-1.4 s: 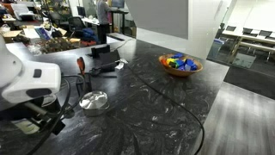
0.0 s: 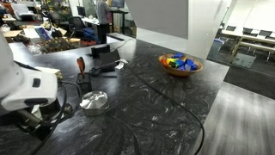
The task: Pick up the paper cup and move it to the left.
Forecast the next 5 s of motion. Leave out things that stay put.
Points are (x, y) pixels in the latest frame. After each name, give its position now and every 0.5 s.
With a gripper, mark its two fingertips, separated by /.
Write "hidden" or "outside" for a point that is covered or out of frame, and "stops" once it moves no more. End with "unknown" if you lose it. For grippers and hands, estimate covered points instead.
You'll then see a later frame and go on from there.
black two-finger robot gripper: (39, 125)/(21, 136) (40, 128)/(21, 137) (42, 130)/(21, 137) (44, 132)/(21, 138) (49, 130)/(25, 133) (54, 127)/(30, 129) (59, 125)/(35, 125) (63, 123)/(39, 122) (65, 120)/(42, 118) (66, 118)/(43, 114) (66, 115)/(43, 111)

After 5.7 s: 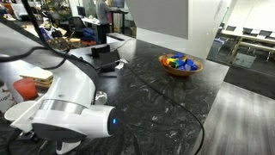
black two-finger robot gripper: (68, 119)/(46, 114) (64, 116)/(43, 110) (61, 112)/(39, 107) (59, 111)/(38, 106) (60, 109)/(38, 104) (61, 108)/(38, 104) (69, 115)/(45, 109) (75, 138)/(47, 129) outside outside outside

